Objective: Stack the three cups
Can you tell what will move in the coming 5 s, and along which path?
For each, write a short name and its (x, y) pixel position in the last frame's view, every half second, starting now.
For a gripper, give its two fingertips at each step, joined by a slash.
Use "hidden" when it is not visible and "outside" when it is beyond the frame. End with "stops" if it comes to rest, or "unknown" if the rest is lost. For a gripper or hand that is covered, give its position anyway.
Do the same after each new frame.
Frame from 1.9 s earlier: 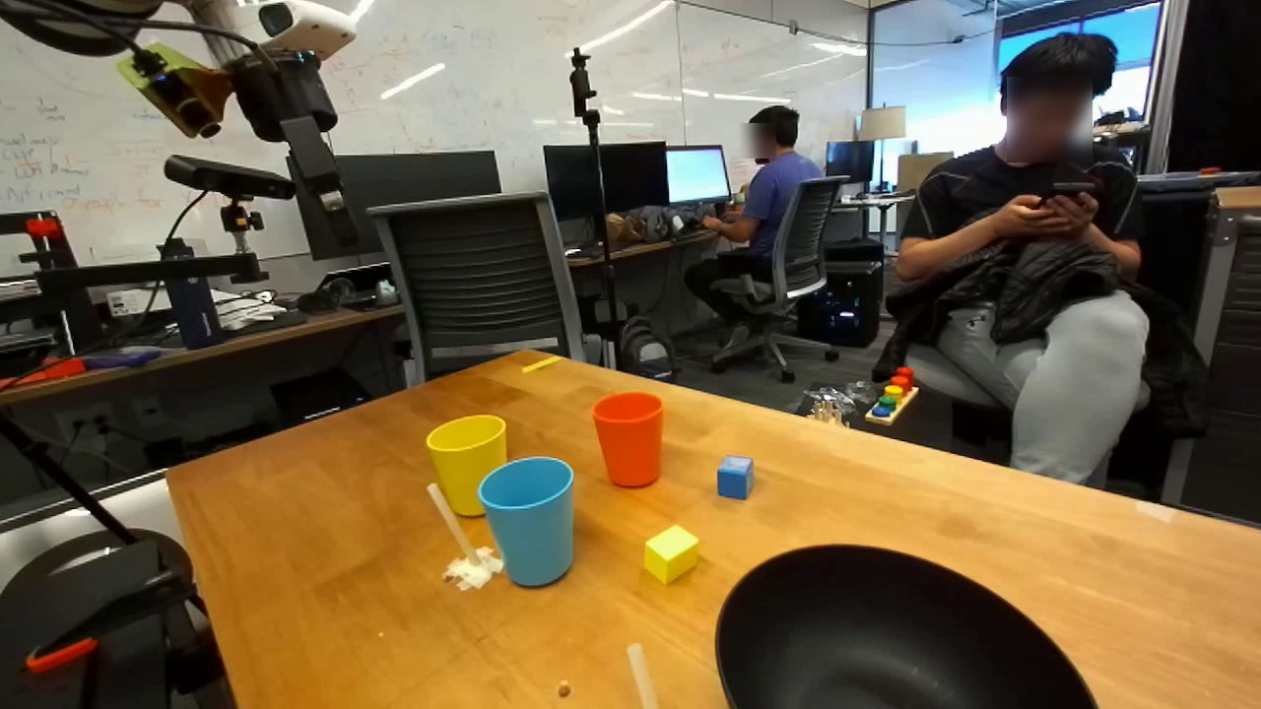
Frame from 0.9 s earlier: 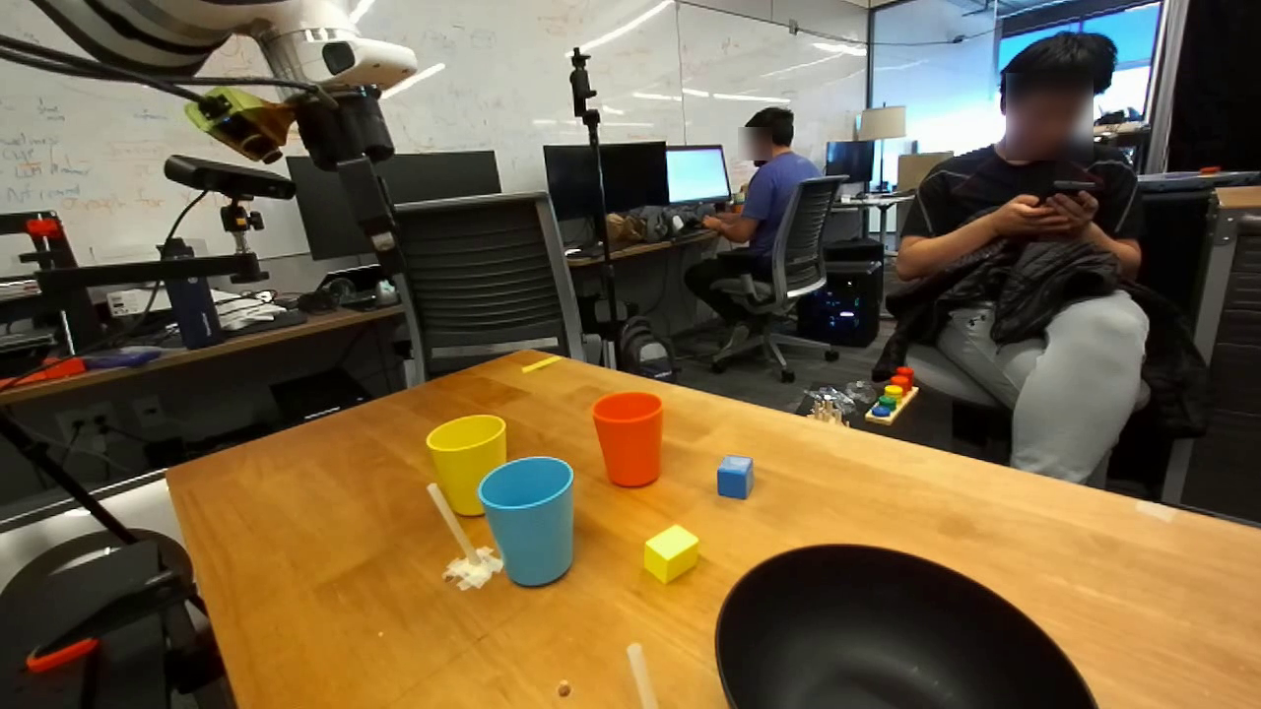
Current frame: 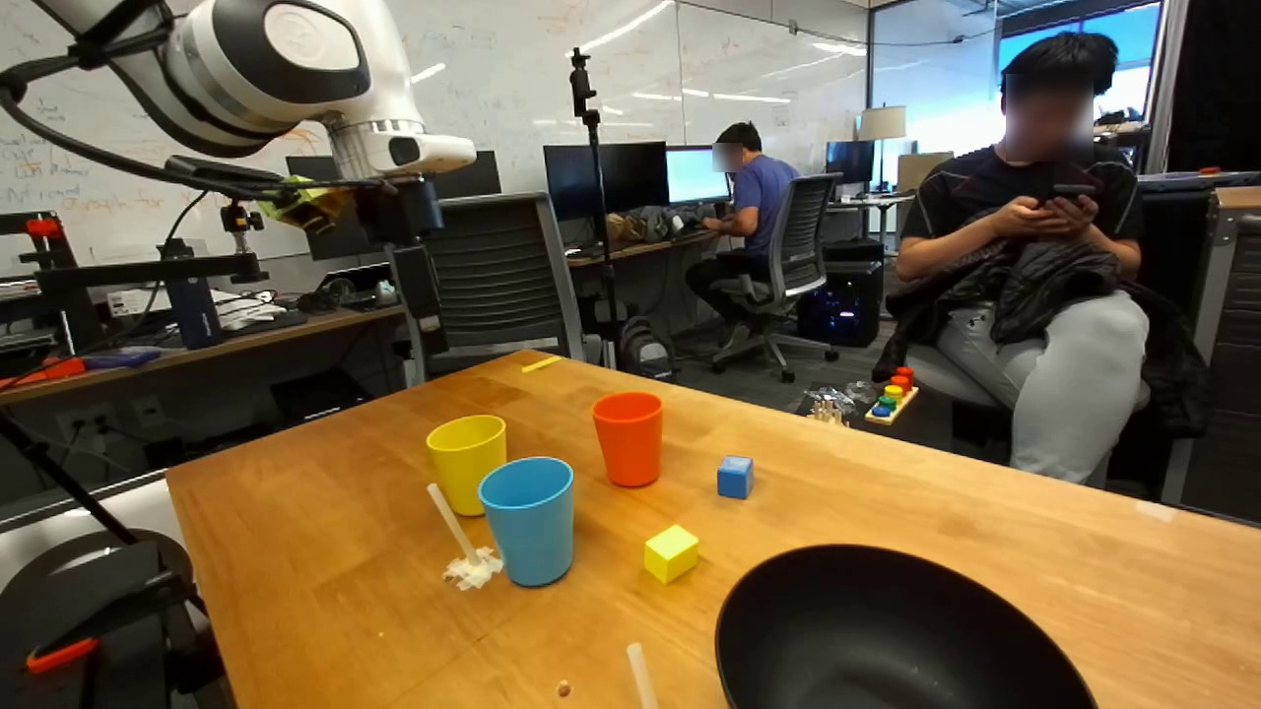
yellow cup: (469, 465) (469, 465) (469, 465) (469, 465) (469, 465) (469, 465) (469, 465) (470, 446) (485, 399) (497, 388) (500, 408)
gripper: (441, 350)/(440, 340) (445, 378)/(445, 365) (445, 410)/(443, 394) (462, 420)/(459, 402) (472, 432)/(468, 414) (473, 446)/(470, 436) (470, 442)/(470, 440) (470, 426)/(470, 425) (488, 371)/(488, 370) (504, 361)/(505, 360) (510, 388)/(511, 387)

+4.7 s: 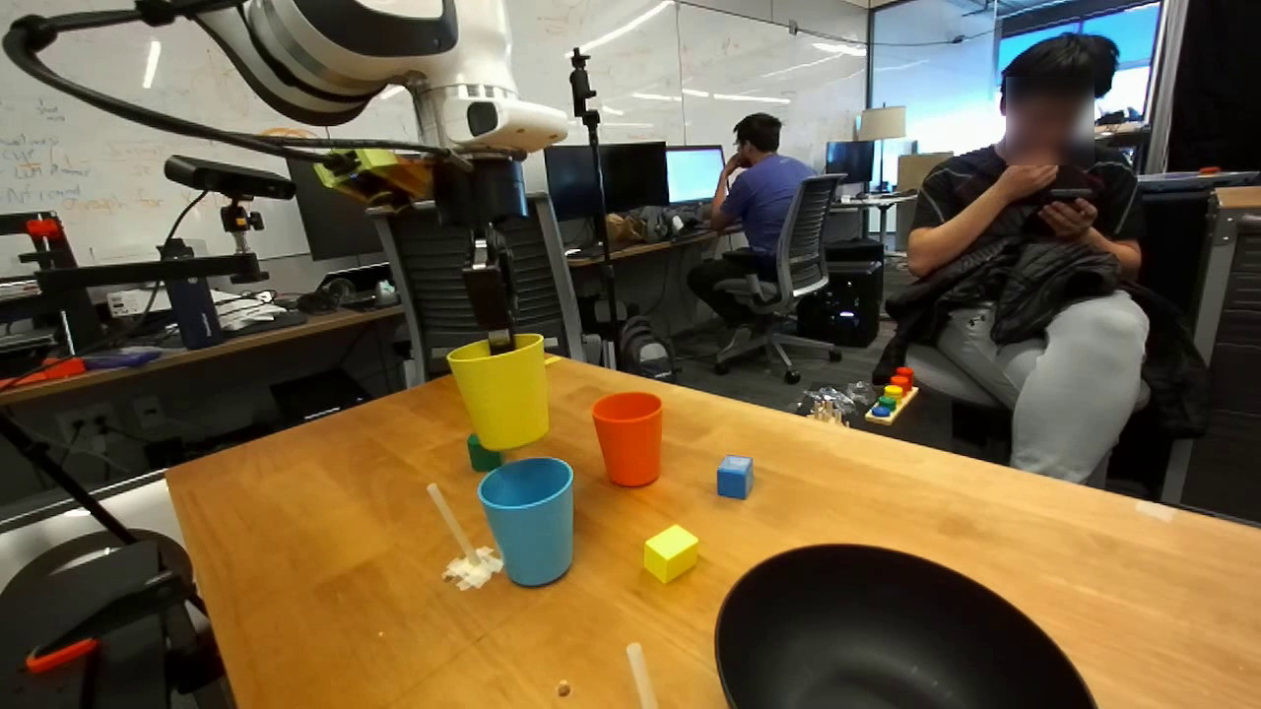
yellow cup: (500, 392) (500, 416) (503, 426) (506, 435) (506, 453) (523, 492) stops
gripper: (509, 369)/(509, 369) (511, 392)/(512, 391) (508, 400)/(509, 399) (517, 408)/(518, 407) (515, 425)/(516, 424) (519, 433)/(524, 425) (517, 431)/(531, 406) (505, 429)/(519, 402) (516, 439)/(530, 411) (521, 448)/(535, 418) (522, 464)/(536, 434)

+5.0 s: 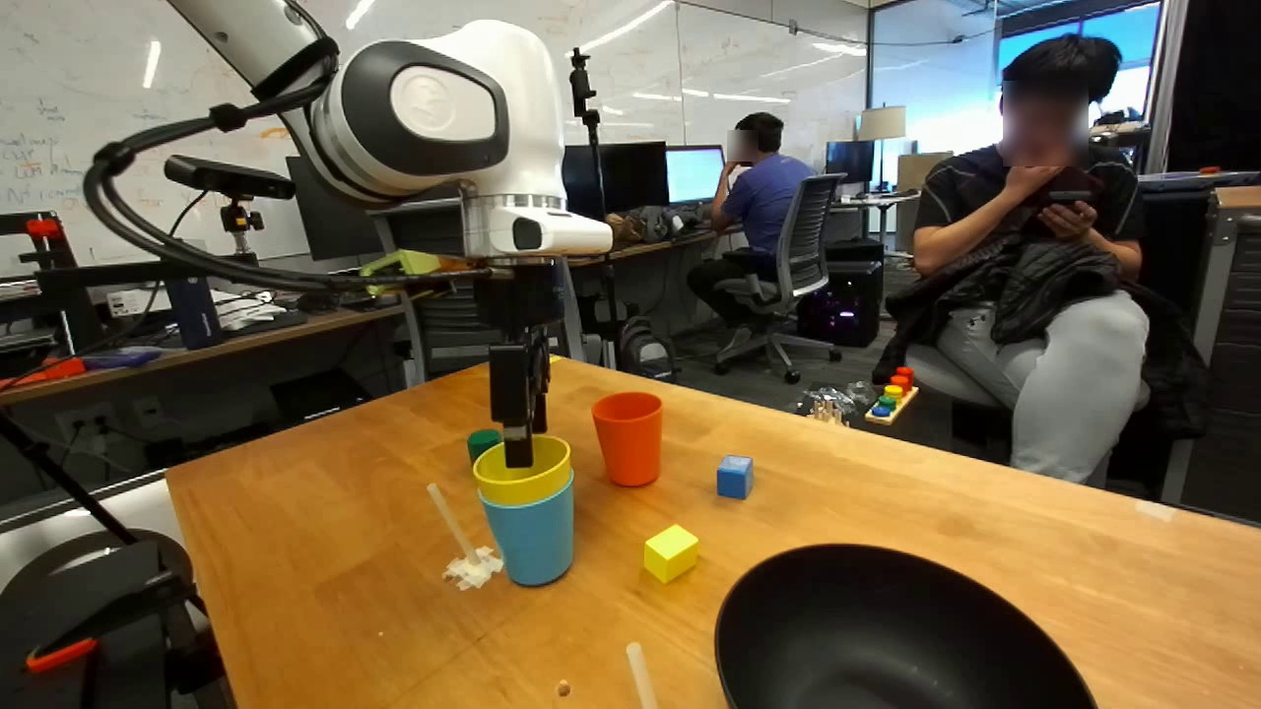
yellow cup: (524, 494) (524, 494) (524, 498) (526, 499) (522, 473) (513, 390) (538, 362) (565, 338) (591, 320) (609, 341) (623, 368)
blue cup: (528, 520) (528, 520) (528, 524) (528, 524) (524, 496) (515, 409) (540, 381) (567, 356) (593, 338) (611, 359) (625, 384)
gripper: (522, 464)/(536, 434) (527, 478)/(536, 456) (533, 477)/(535, 474) (533, 478)/(535, 476) (529, 454)/(530, 452) (519, 375)/(520, 374) (541, 294)/(542, 293) (571, 290)/(572, 288) (601, 303)/(603, 302) (617, 323)/(619, 322) (633, 352)/(634, 351)

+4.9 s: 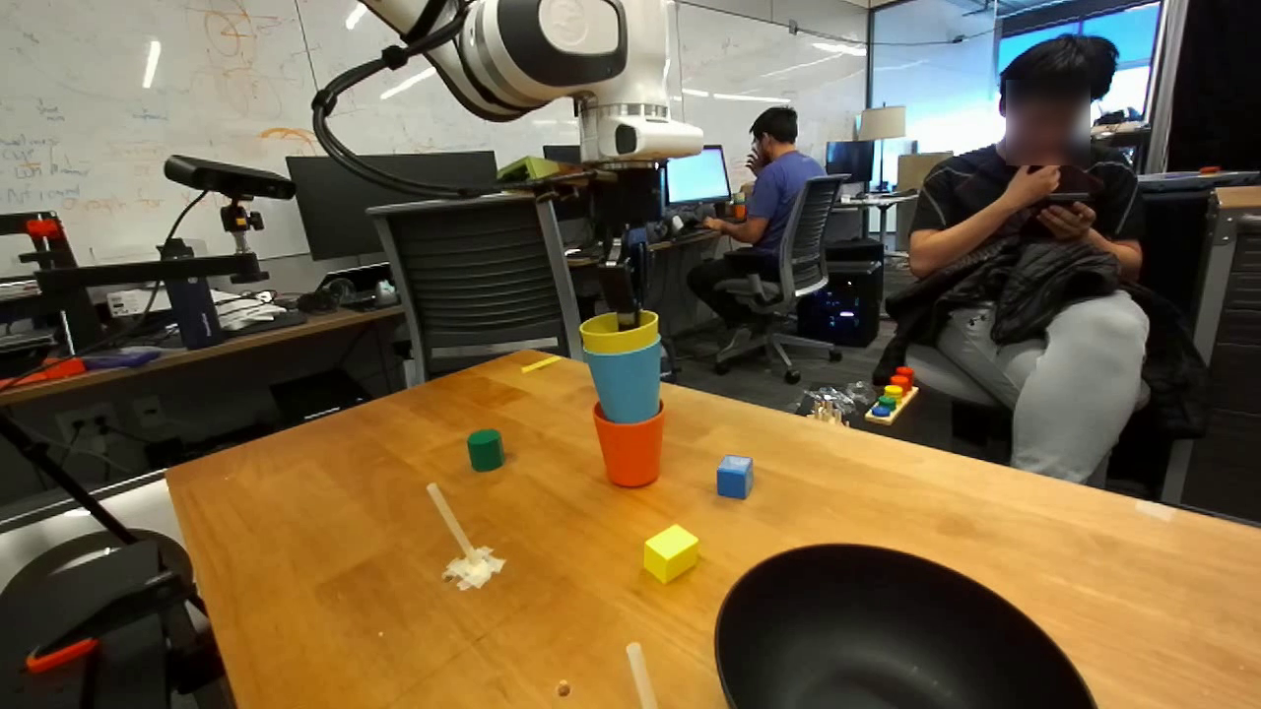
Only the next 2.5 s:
yellow cup: (623, 360) (624, 389) (625, 406) stops
blue cup: (625, 376) (626, 406) (627, 423) stops
gripper: (631, 345)/(633, 343) (627, 372)/(631, 368) (617, 367)/(632, 352) (607, 325)/(621, 306) (529, 314)/(536, 297) (483, 338)/(486, 320)

